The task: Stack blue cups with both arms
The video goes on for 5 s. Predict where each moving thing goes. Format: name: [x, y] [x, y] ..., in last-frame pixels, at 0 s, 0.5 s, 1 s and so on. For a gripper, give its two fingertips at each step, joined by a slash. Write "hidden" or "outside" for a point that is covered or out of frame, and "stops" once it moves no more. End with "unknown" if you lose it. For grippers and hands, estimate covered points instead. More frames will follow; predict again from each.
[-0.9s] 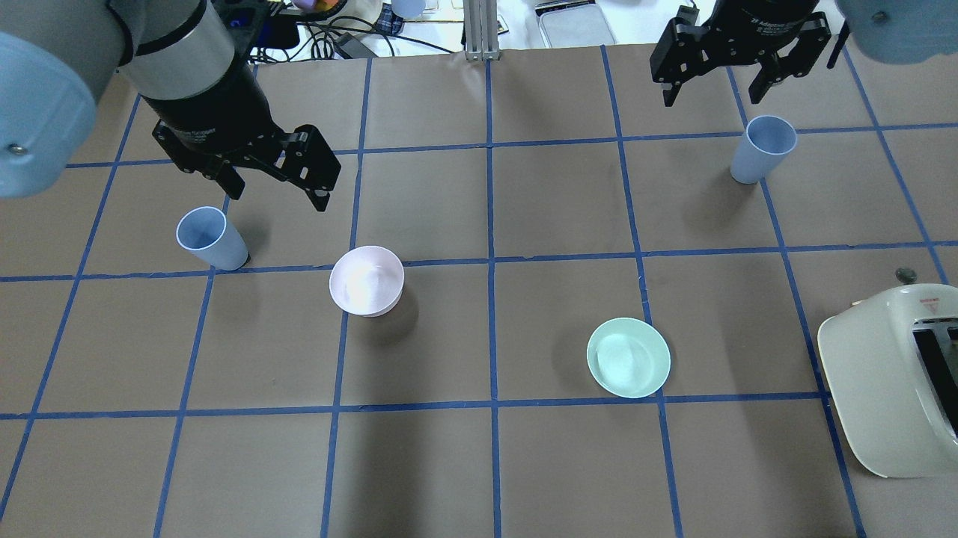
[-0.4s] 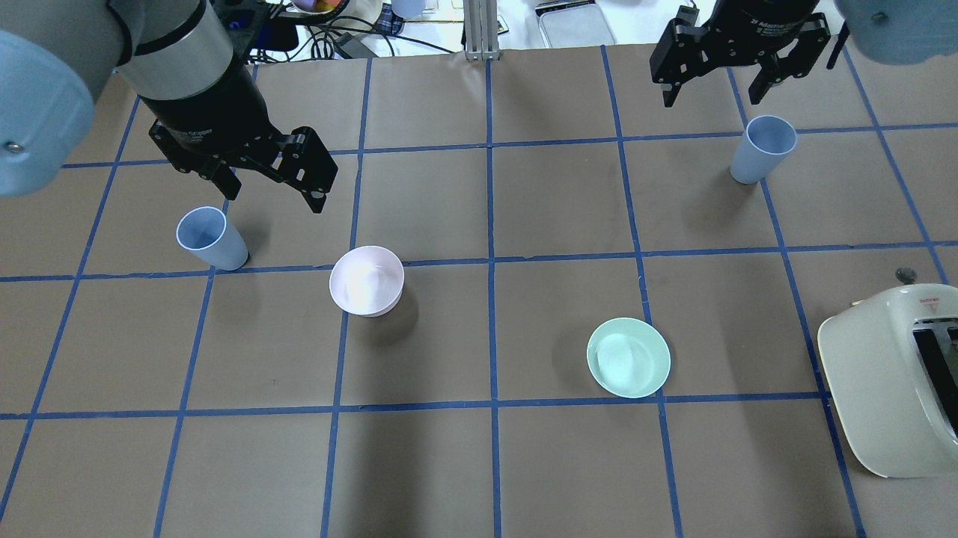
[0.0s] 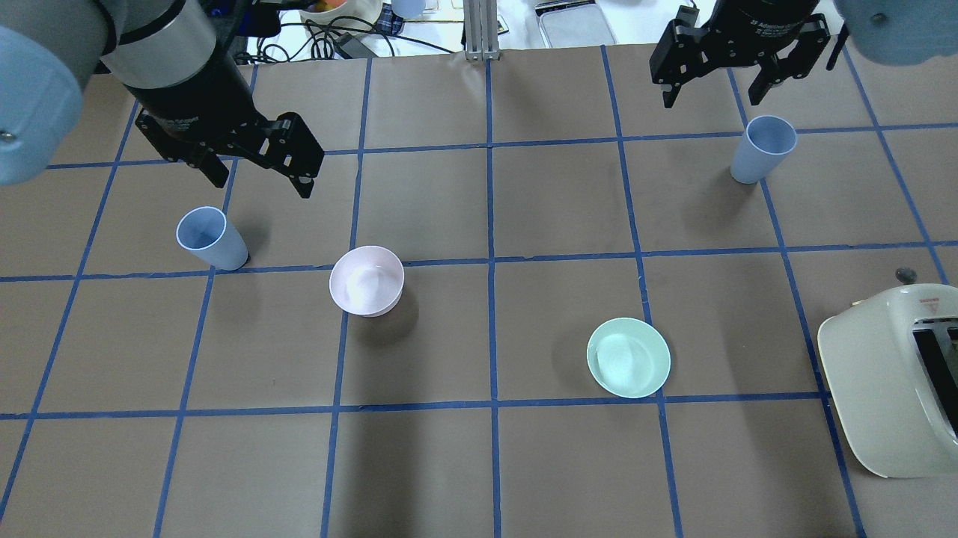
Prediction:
blue cup: [213, 239] [213, 239] [213, 239] [213, 239] [213, 239] [269, 241] [354, 244] [439, 247] [471, 265] [487, 287] [490, 292]
robot's left gripper: [228, 182]/[306, 191] [205, 178]/[271, 179] [189, 189]/[247, 188] [195, 226]/[248, 229] [211, 239]/[246, 242] [245, 209]/[248, 209] [351, 147]/[353, 148] [464, 221]/[467, 221] [506, 287]/[508, 287] [500, 293]/[516, 296] [449, 238]/[507, 243]
robot's right gripper: [669, 101]/[748, 99] [669, 102]/[747, 101] [668, 104]/[747, 102] [668, 104]/[746, 103] [668, 105]/[746, 103] [683, 100]/[760, 99] [751, 82]/[821, 84] [778, 93]/[839, 96] [773, 105]/[829, 107] [765, 120]/[818, 119] [763, 138]/[808, 138]

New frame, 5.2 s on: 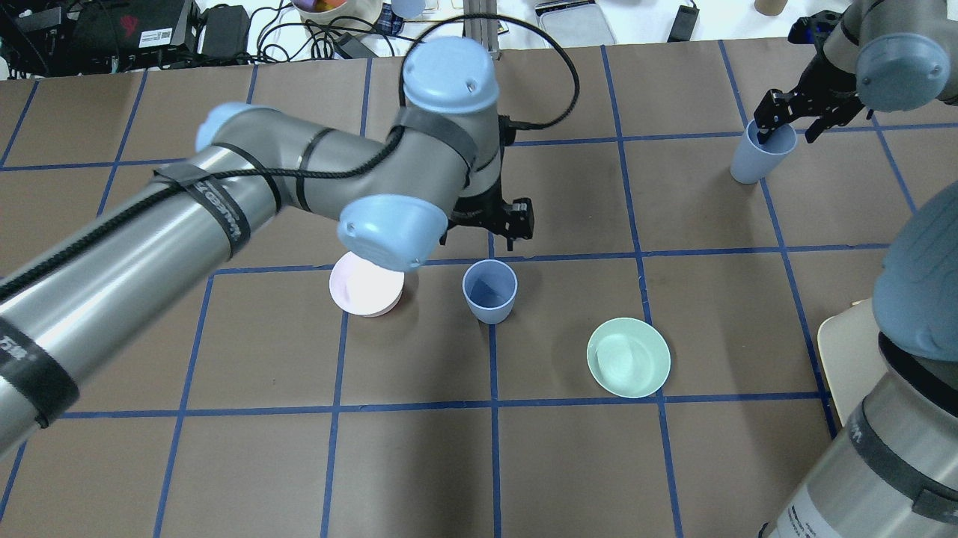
blue cup: [763, 149] [759, 146] [723, 132] [617, 167] [532, 210] [497, 237] [488, 248] [487, 255] [488, 265] [489, 275] [489, 278]
robot's left gripper: [416, 207]/[479, 208] [348, 161]/[420, 158] [269, 157]/[353, 153] [225, 159]/[310, 155] [212, 155]/[297, 149] stops
robot's right gripper: [767, 141]/[799, 141] [783, 138]/[785, 138] [750, 120]/[753, 120] [640, 166]/[643, 166] [545, 212]/[548, 212] [522, 238]/[525, 238] [514, 244]/[517, 244] [514, 249]/[517, 249] [518, 271]/[521, 270] [508, 262]/[534, 261] [564, 160]/[631, 160]

